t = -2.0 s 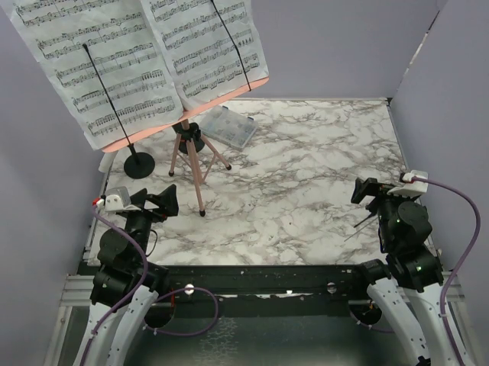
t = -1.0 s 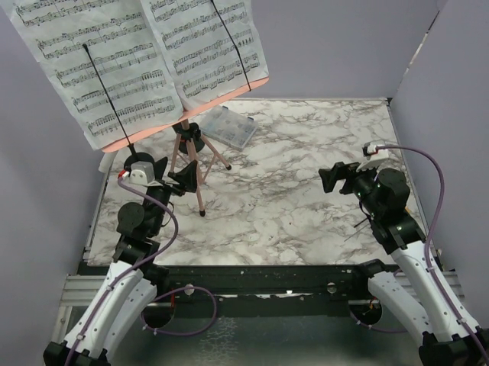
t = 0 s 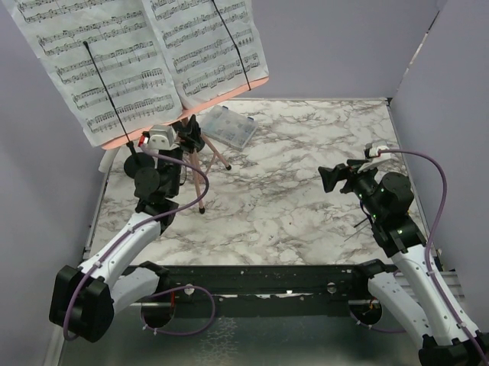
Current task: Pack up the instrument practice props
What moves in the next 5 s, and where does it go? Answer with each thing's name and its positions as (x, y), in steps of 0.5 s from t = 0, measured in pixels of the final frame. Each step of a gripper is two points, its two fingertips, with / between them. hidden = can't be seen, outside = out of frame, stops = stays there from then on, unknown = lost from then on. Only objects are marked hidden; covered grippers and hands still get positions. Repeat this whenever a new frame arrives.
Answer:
pink music stand: (151, 81) (151, 81) (156, 82) (188, 84) (250, 83) (301, 82) (315, 84) (313, 87) stops
sheet music page: (210, 43) (210, 43) (216, 47) (243, 52) (300, 56) (349, 59) (365, 62) (362, 64) stops
sheet music page: (102, 65) (102, 65) (107, 63) (135, 61) (195, 58) (244, 54) (258, 55) (256, 56) stops
robot's left gripper: (172, 113)/(194, 114) (179, 113)/(194, 113) (186, 114)/(189, 114) (213, 117)/(216, 118) (266, 120)/(270, 121) (297, 117)/(301, 119) (301, 121)/(304, 123) (298, 126)/(301, 128) (291, 128)/(306, 137) (276, 152)/(297, 165) (254, 154)/(277, 165)
robot's right gripper: (320, 167)/(347, 160) (321, 169)/(347, 162) (322, 169)/(348, 162) (322, 169)/(349, 162) (325, 170)/(352, 163) (332, 171)/(360, 164) (333, 174)/(362, 167) (333, 175)/(362, 169) (333, 177)/(361, 171) (335, 177)/(364, 171) (356, 172)/(387, 174)

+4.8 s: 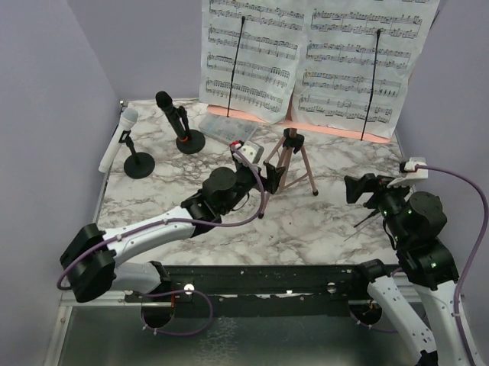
sheet music page: (359, 66) (359, 66) (359, 66) (359, 66) (359, 66) (359, 66) (357, 66) (356, 66) (351, 65) stops
robot's left gripper: (263, 155)/(285, 167) (245, 149)/(271, 159) (240, 129)/(267, 141) (267, 100)/(293, 114) (287, 76)/(310, 90) (305, 55)/(325, 65) (302, 39)/(320, 47) (305, 34)/(321, 41) (301, 30)/(319, 36) (290, 32)/(311, 37) (286, 30)/(308, 35)
robot's right gripper: (347, 175)/(377, 175) (378, 171)/(412, 175) (396, 142)/(432, 141) (353, 123)/(378, 116) (352, 109)/(371, 102) (363, 88)/(376, 85) (359, 80)/(365, 79) stops

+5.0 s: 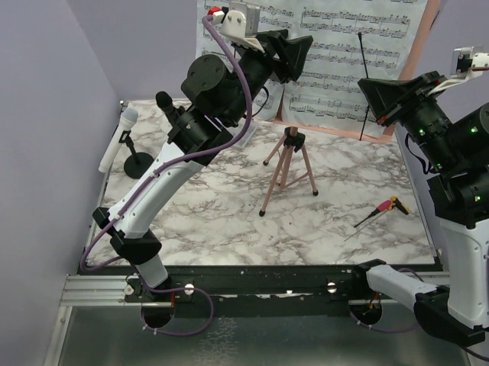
sheet music page: (348, 65) (350, 66) (348, 67) (315, 68) (282, 69) (246, 81) (217, 124) (217, 180) (229, 210) (225, 216) (212, 205)
robot's left gripper: (286, 30)/(308, 35) (301, 34)/(311, 37) (309, 37)/(309, 37) (281, 19)/(281, 19) (252, 18)/(252, 18) (214, 45)/(214, 45) (188, 102)/(188, 102) (213, 161)/(213, 161) (230, 181)/(230, 181) (217, 190)/(217, 190) (191, 180)/(191, 180)
robot's right gripper: (361, 80)/(362, 80) (361, 80)/(362, 80) (363, 82)/(364, 82) (368, 83)/(368, 83) (370, 81)/(371, 81) (366, 84)/(377, 82) (365, 91)/(395, 84) (379, 103)/(417, 92) (383, 112)/(421, 102) (384, 121)/(423, 109) (386, 130)/(430, 115)

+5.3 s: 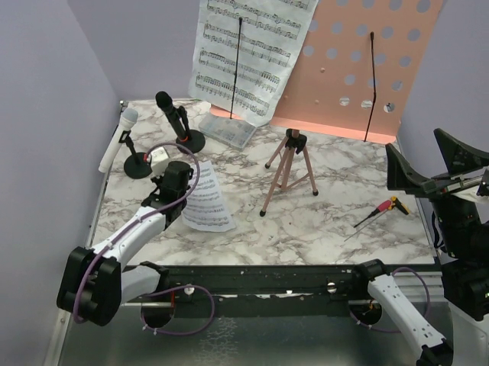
sheet music page: (204, 198) (200, 196) (192, 198) (181, 197) stops
robot's left gripper: (175, 180)/(175, 180) (168, 182)/(168, 182) (162, 181)/(162, 181) (157, 176)/(164, 178) (148, 167)/(169, 169) (135, 138)/(167, 135) (136, 99)/(171, 98) (188, 72)/(214, 74) (216, 55)/(238, 61) (231, 56)/(254, 59) (237, 56)/(254, 58)
robot's right gripper: (390, 141)/(436, 126) (388, 143)/(435, 129) (390, 142)/(437, 128) (396, 139)/(445, 125) (386, 129)/(433, 110) (360, 119)/(397, 93) (330, 92)/(354, 70) (342, 73)/(367, 60) (348, 71)/(368, 59) (292, 73)/(309, 66) (287, 74)/(302, 72)

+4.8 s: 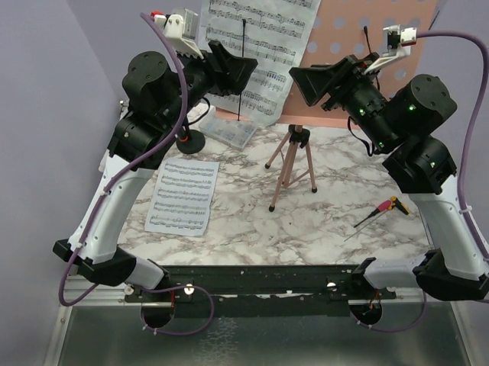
sheet music page: (254, 59) (254, 58) (254, 57) (254, 57) (253, 58) (251, 59) (257, 61) (296, 66) (326, 75) (317, 88) (311, 94)
robot's left gripper: (233, 56)/(254, 59) (243, 57)/(251, 58) (246, 57)/(248, 57) (241, 59)/(251, 60) (248, 62)/(248, 62) (247, 65)/(247, 65) (246, 66)/(246, 66) (245, 65)/(245, 65) (240, 68)/(247, 68) (226, 92)/(244, 95) (239, 119)/(253, 121)
robot's right gripper: (291, 69)/(309, 67) (282, 76)/(294, 75) (284, 77)/(292, 77) (290, 79)/(299, 80) (281, 81)/(289, 82) (278, 79)/(282, 80) (290, 76)/(290, 76) (336, 76)/(337, 76) (359, 97)/(359, 97) (349, 112)/(350, 112) (347, 120)/(347, 120)

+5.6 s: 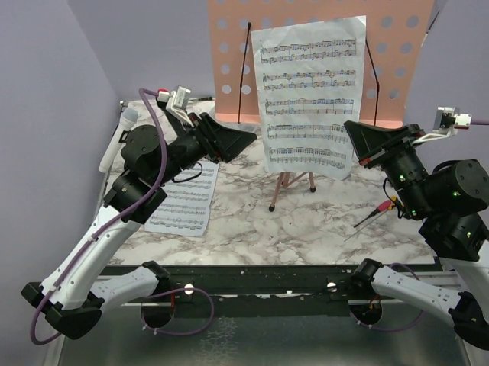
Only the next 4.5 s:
sheet music page: (309, 100) (307, 104) (307, 106) (303, 109) (292, 133) (275, 172) (254, 193) (226, 189) (205, 185) (195, 188)
robot's left gripper: (244, 133)/(256, 135) (264, 148)/(273, 149) (268, 143)/(273, 143) (269, 142)/(269, 142) (251, 149)/(251, 149) (236, 181)/(236, 181) (236, 196)/(236, 196) (200, 186)/(200, 186) (182, 185)/(182, 185) (174, 182)/(174, 182)
robot's right gripper: (346, 121)/(346, 121) (344, 124)/(344, 124) (344, 126)/(344, 126) (341, 132)/(342, 131) (350, 136)/(363, 132) (365, 135)/(395, 126) (372, 134)/(403, 125) (373, 132)/(406, 123) (370, 129)/(407, 120) (372, 128)/(409, 119)

